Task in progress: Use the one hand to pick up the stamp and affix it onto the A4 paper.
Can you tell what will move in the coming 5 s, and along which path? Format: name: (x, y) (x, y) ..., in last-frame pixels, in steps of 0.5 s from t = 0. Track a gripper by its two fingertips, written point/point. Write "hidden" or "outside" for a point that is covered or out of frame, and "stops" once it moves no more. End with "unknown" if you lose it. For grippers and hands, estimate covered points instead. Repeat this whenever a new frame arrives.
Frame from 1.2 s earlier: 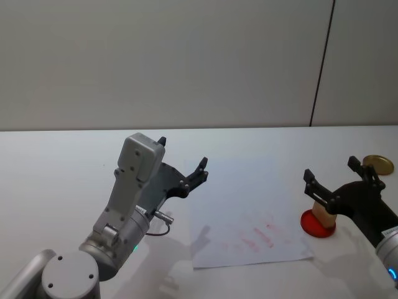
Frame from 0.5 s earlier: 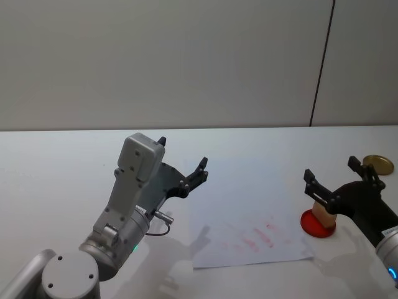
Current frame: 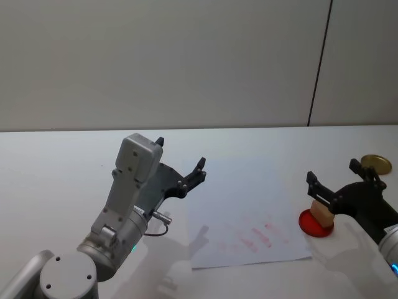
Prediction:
wooden stamp: (322, 213) (322, 213) (323, 213) (324, 213) (325, 213) (324, 212) (324, 211) (307, 200) (281, 201) (266, 213) (261, 220)
right gripper: (310, 173)/(353, 160) (309, 185)/(349, 173) (305, 201)/(343, 189) (303, 206)/(337, 196) (302, 212)/(331, 203) (309, 208)/(330, 202) (316, 205)/(328, 200) (298, 195)/(311, 189) (273, 197)/(285, 191) (258, 208)/(270, 202) (254, 215)/(265, 209)

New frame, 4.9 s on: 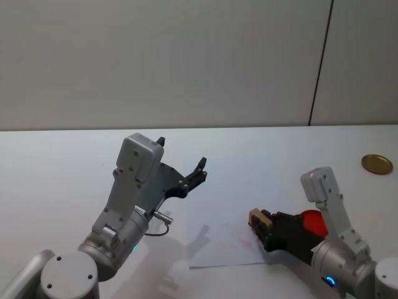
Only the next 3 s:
wooden stamp: (260, 222) (267, 211) (274, 200) (283, 196) (297, 204) (310, 211) (318, 216)
right gripper: (252, 217)/(264, 211) (259, 206)/(271, 200) (266, 195)/(278, 189) (276, 191)/(288, 185) (289, 198)/(301, 193) (302, 206)/(315, 200) (310, 210)/(323, 204)

